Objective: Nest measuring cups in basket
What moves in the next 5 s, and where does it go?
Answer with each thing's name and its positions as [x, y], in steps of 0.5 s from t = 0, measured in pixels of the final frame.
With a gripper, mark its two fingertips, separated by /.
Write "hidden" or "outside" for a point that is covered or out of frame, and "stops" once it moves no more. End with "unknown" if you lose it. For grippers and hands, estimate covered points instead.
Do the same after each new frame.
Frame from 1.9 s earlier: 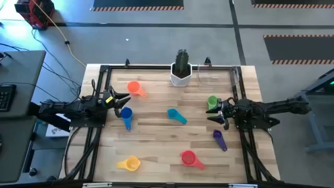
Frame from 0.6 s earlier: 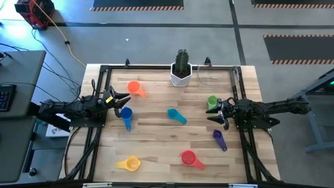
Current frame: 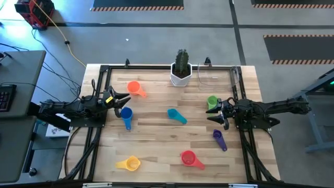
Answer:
robot's left gripper: [130, 95]/[131, 98] [130, 95]/[131, 98] [130, 95]/[131, 98] [130, 95]/[131, 98] [130, 95]/[131, 98] [129, 94]/[130, 97] [129, 93]/[130, 96] [128, 92]/[129, 94] [128, 91]/[130, 94] [123, 83]/[125, 87] [129, 87]/[131, 91]

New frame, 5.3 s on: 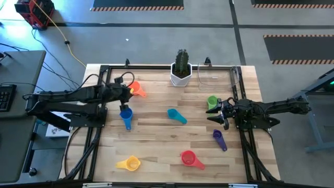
orange measuring cup: [136, 89] [136, 89] [137, 89] [137, 89] [139, 90] [143, 97] [147, 112] [151, 127] [154, 136] stops
robot's left gripper: [133, 89]/[134, 94] [134, 90]/[134, 94] [133, 90]/[133, 94] [133, 92]/[133, 95] [134, 94]/[134, 94] [146, 101]/[146, 101] [153, 120]/[153, 120] [149, 139]/[149, 139] [148, 141]/[148, 141] [151, 140]/[151, 140] [151, 139]/[150, 141]

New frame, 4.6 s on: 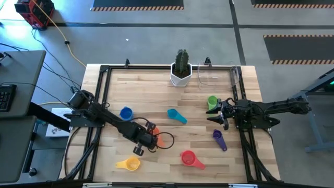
robot's left gripper: [151, 140]/[150, 140] [151, 139]/[150, 141] [150, 137]/[149, 139] [150, 128]/[150, 131] [152, 115]/[153, 117] [153, 109]/[154, 111] [153, 105]/[155, 107] [149, 102]/[150, 104] [143, 99]/[144, 101] stops
robot's right gripper: [206, 119]/[205, 113] [206, 119]/[205, 113] [206, 119]/[205, 113] [206, 119]/[205, 113] [206, 118]/[206, 114] [206, 114]/[205, 111] [211, 103]/[209, 99] [207, 101]/[205, 96] [191, 127]/[193, 123] [187, 144]/[189, 139] [187, 152]/[189, 147]

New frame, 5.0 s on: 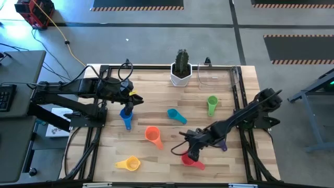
red measuring cup: [192, 159] [192, 159] [191, 159] [188, 156] [171, 142] [157, 126] [155, 132] [154, 136] stops
robot's left gripper: [143, 99]/[143, 101] [143, 99]/[143, 101] [143, 99]/[143, 101] [143, 99]/[143, 101] [143, 99]/[143, 101] [142, 93]/[143, 96] stops
robot's right gripper: [187, 152]/[189, 147] [190, 154]/[193, 148] [191, 151]/[192, 150] [189, 151]/[189, 151] [171, 133]/[171, 133] [161, 114]/[161, 114] [156, 123]/[156, 123] [158, 129]/[158, 129] [158, 128]/[158, 128] stops

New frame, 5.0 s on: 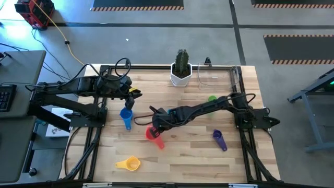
blue measuring cup: [127, 117] [127, 117] [127, 117] [127, 117] [127, 117] [127, 117] [127, 117] [130, 117] [138, 120] [145, 126] [151, 131]
robot's left gripper: [141, 92]/[142, 94] [137, 94]/[138, 96] [128, 98]/[131, 99] [124, 105]/[126, 106] [120, 108]/[122, 109] [120, 110]/[122, 111] [122, 111]/[124, 112] [125, 114]/[125, 114] [133, 115]/[133, 115] [139, 120]/[139, 120] [145, 128]/[145, 128]
robot's right gripper: [157, 127]/[158, 126] [157, 125]/[158, 124] [160, 114]/[161, 112] [167, 106]/[168, 104] [169, 106]/[170, 105] [169, 106]/[170, 105] [169, 106]/[170, 104] [169, 106]/[170, 105] [169, 104]/[170, 102] [176, 93]/[177, 92] [185, 86]/[187, 85]

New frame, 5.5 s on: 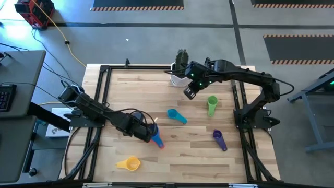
robot's left gripper: [147, 130]/[147, 130] [145, 132]/[145, 132] [145, 131]/[146, 131] [144, 131]/[147, 131] [143, 129]/[146, 130] [143, 129]/[146, 131] [143, 129]/[145, 131] [139, 134]/[141, 136] [136, 140]/[138, 142] [127, 147]/[130, 149] [127, 151]/[130, 154]
robot's right gripper: [190, 88]/[191, 87] [190, 90]/[192, 88] [190, 90]/[191, 88] [190, 90]/[191, 88] [192, 101]/[193, 99] [195, 114]/[196, 112] [203, 109]/[204, 107] [202, 105]/[203, 103] [196, 108]/[197, 106] stops

